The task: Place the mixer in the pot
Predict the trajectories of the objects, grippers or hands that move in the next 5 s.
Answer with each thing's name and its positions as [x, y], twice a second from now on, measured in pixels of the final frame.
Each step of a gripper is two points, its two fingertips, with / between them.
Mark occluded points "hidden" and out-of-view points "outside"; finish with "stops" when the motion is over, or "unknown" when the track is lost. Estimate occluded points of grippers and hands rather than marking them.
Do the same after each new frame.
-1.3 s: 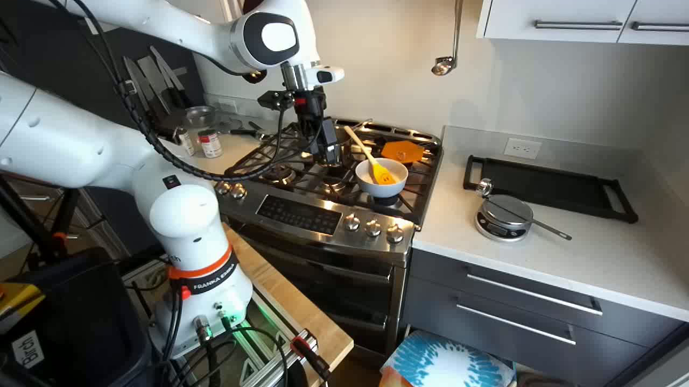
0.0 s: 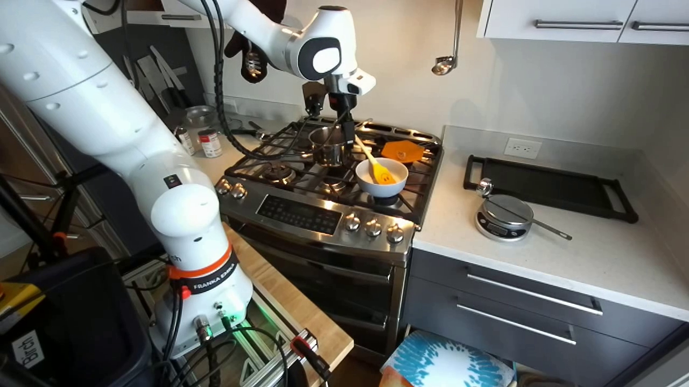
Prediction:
gripper: [351, 149]/[345, 133] [353, 159]/[349, 145] [358, 176]/[358, 162] [382, 165]/[381, 151] [390, 151]/[387, 136] [408, 159]/[401, 146] [432, 162]/[418, 153] [433, 158]/[419, 149] [413, 150]/[399, 141] [413, 157]/[401, 149] [411, 158]/[405, 154]

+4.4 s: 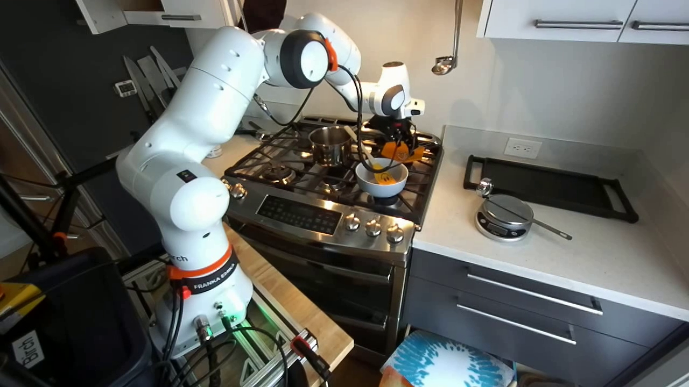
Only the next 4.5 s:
metal wire whisk: [401, 148] [401, 148] [400, 142] [389, 127] [373, 106] [356, 99] [340, 105] [340, 113] [336, 120] [332, 128]
gripper: [413, 155]/[400, 147] [411, 159]/[404, 154] [409, 153]/[408, 153] [400, 128]/[399, 128] [373, 111]/[372, 111] [356, 103]/[356, 102] [342, 112]/[341, 112] [341, 118]/[341, 118] [335, 124]/[335, 124] [335, 134]/[333, 134]

